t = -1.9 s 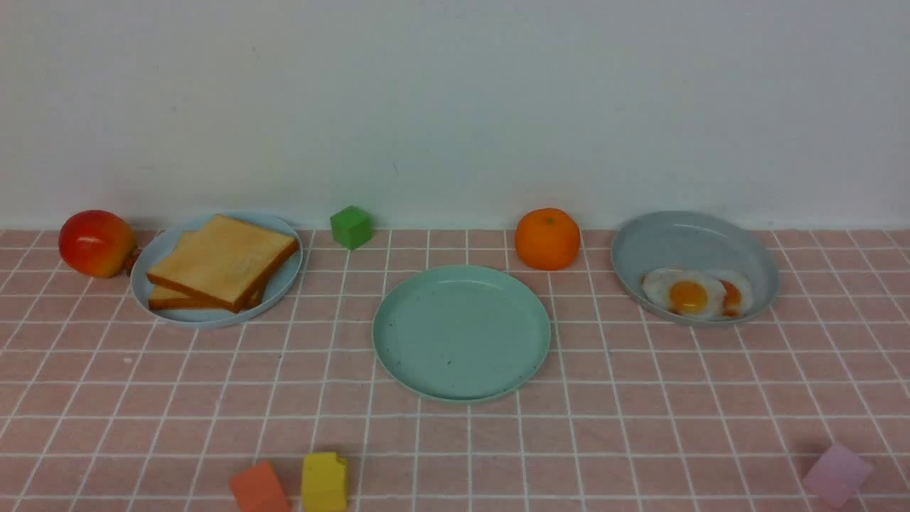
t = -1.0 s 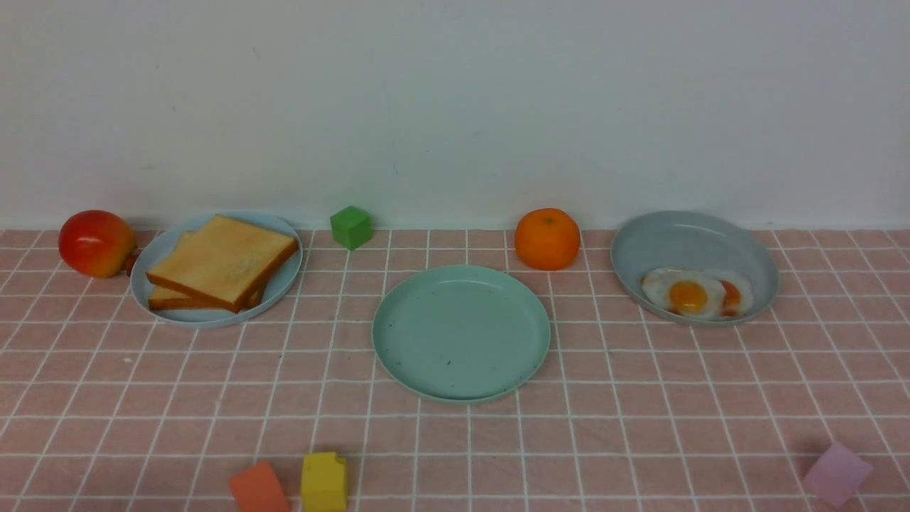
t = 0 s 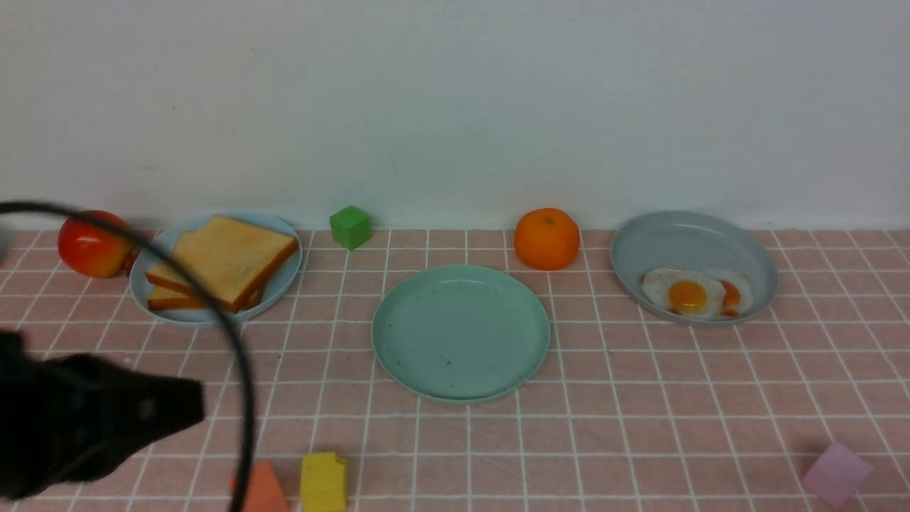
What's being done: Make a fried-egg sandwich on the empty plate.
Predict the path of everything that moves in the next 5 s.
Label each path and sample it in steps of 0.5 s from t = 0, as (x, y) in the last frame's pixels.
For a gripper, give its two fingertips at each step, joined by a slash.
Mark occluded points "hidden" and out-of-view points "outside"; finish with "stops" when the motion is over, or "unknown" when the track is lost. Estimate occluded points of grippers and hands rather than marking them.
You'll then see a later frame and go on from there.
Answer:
toast slice: (223, 262) (223, 262) (223, 262) (223, 262) (223, 262) (223, 262) (221, 261) (221, 250) (258, 203) (399, 281) (457, 322)
robot's left gripper: (185, 403)/(192, 402) (273, 436)/(273, 436) (225, 309)/(225, 309) (250, 268)/(256, 269) (240, 250)/(274, 261) (240, 265)/(276, 279) (241, 268)/(266, 279) (252, 274)/(253, 274) (318, 194)/(319, 195) (484, 317)/(484, 318) (480, 325)/(494, 341)

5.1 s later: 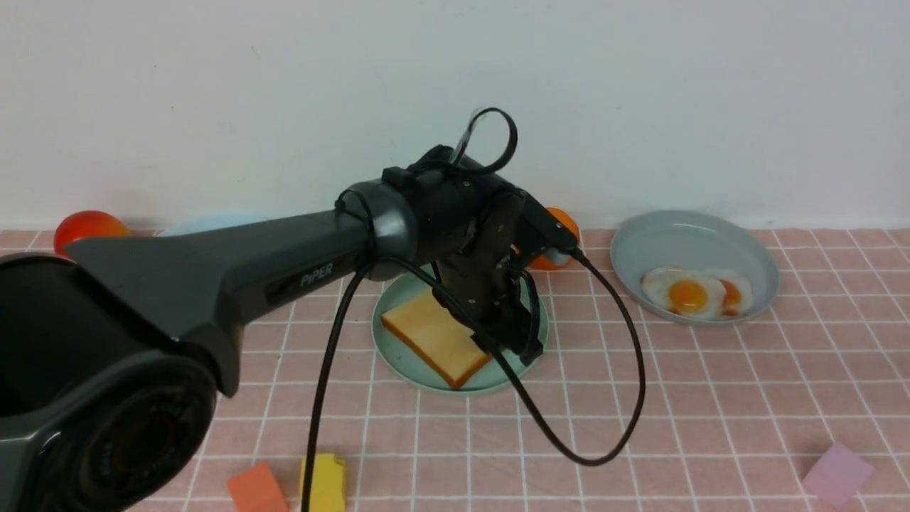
robot's left gripper: (476, 321)/(499, 347) (472, 206)/(501, 220) (261, 254)/(261, 254) (99, 354)/(99, 354) (118, 277)/(118, 277) (121, 295)/(121, 295) (117, 296)/(117, 296) (115, 294)/(115, 294) (106, 288)/(106, 288) (102, 286)/(102, 286) (93, 291)/(93, 291)
robot's right gripper: outside outside (784, 309)/(814, 298) (739, 273)/(765, 275) (698, 274)/(731, 277) (682, 272)/(708, 273) (688, 278)/(702, 279) (698, 272)/(704, 272) (733, 232)/(734, 232) (729, 235)/(730, 235) (725, 265)/(764, 271)

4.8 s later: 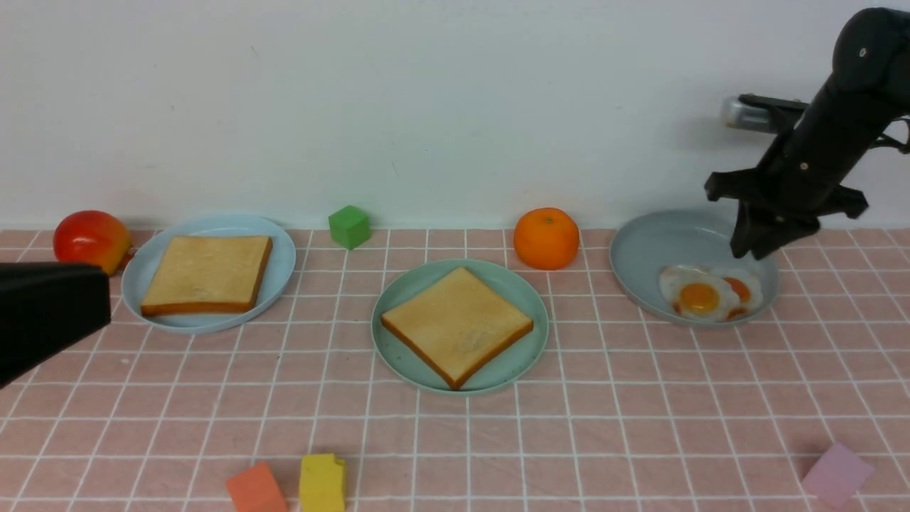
robot's left gripper: (102, 293)/(102, 293) (87, 296)/(87, 296) (87, 299)/(87, 299) (87, 305)/(88, 305) (87, 305)/(88, 306) (86, 304)/(88, 306) (86, 304)/(89, 306) (85, 302)/(88, 305) (82, 300)/(85, 302) (80, 299)/(83, 301) (73, 293)/(76, 296)
robot's right gripper: (733, 250)/(752, 251) (708, 289)/(747, 297) (706, 300)/(748, 311) (718, 303)/(738, 308) (733, 306)/(733, 306) (743, 272)/(743, 272) (709, 245)/(718, 245) (673, 254)/(696, 243) (672, 248)/(693, 238) (675, 256)/(688, 238) (698, 238)/(718, 223)

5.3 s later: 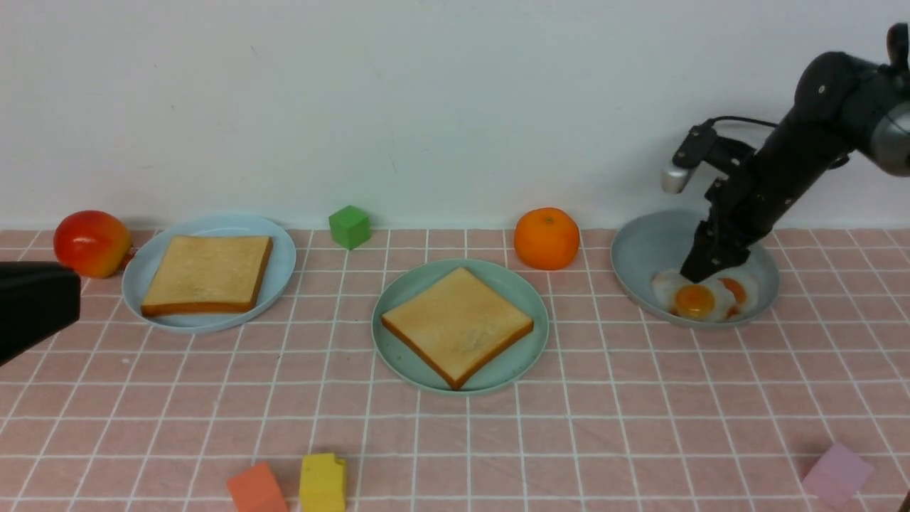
fried egg: (692, 294) (692, 294) (692, 294) (692, 294) (694, 292) (686, 271) (610, 226) (516, 270) (456, 325) stops
robot's left gripper: (67, 290)/(72, 293) (131, 312)/(136, 315) (142, 245)/(147, 249) (143, 203)/(149, 207) (143, 203)/(149, 207) (143, 205)/(149, 209) (134, 243)/(142, 248) (119, 259)/(127, 265) (119, 261)/(127, 267) (118, 263)/(126, 269) (141, 324)/(141, 324)
robot's right gripper: (689, 276)/(699, 256) (676, 278)/(685, 256) (684, 260)/(695, 240) (675, 280)/(686, 260) (677, 273)/(679, 270) (696, 238)/(697, 237) (676, 170)/(678, 169) (468, 244)/(470, 242) (455, 288)/(457, 287) (461, 291)/(482, 272) (602, 133)/(602, 133)

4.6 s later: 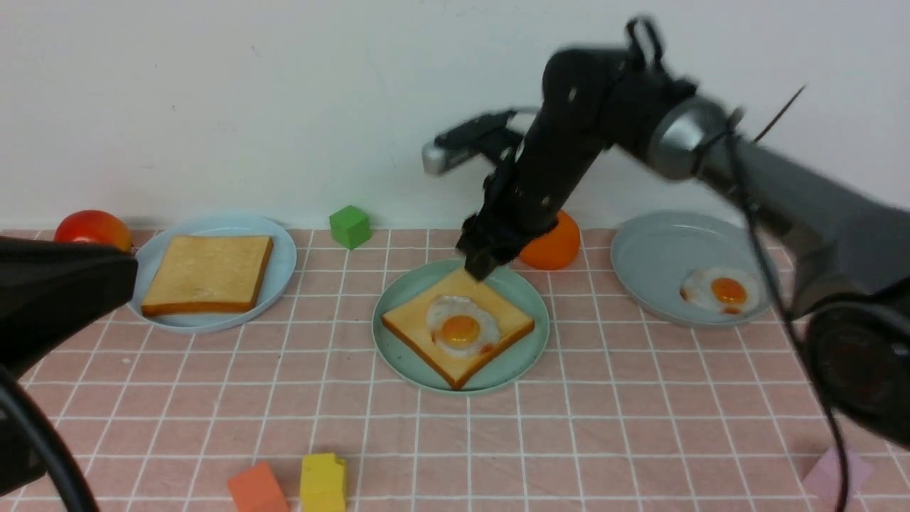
toast slice: (208, 274) (208, 274) (208, 274) (208, 274) (209, 272) (210, 271) (283, 279) (373, 290) (447, 300) (459, 305) (467, 308)
robot's left gripper: (118, 267)/(126, 273) (154, 337)/(154, 337) (203, 318)/(203, 318) (182, 300)/(188, 307) (187, 281)/(201, 309) (195, 289)/(203, 311) (204, 297)/(206, 302) (337, 241)/(341, 243) (467, 306)/(471, 310) (477, 329)/(480, 332) (482, 320)/(501, 336)
robot's right gripper: (472, 276)/(498, 256) (650, 153)/(650, 152) outside outside outside outside outside outside outside outside outside

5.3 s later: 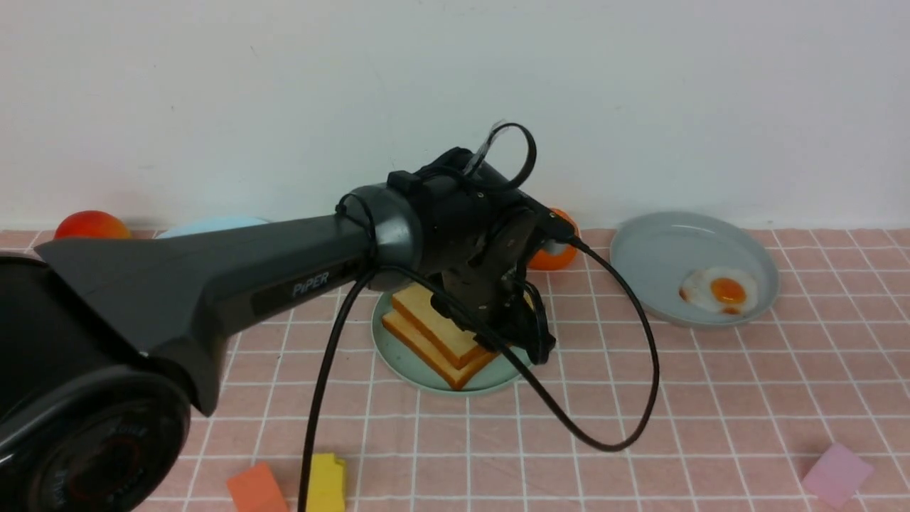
robot's left gripper: (473, 323)/(497, 341) (465, 143)/(465, 143) (192, 356)/(192, 356) outside outside outside outside outside outside outside outside

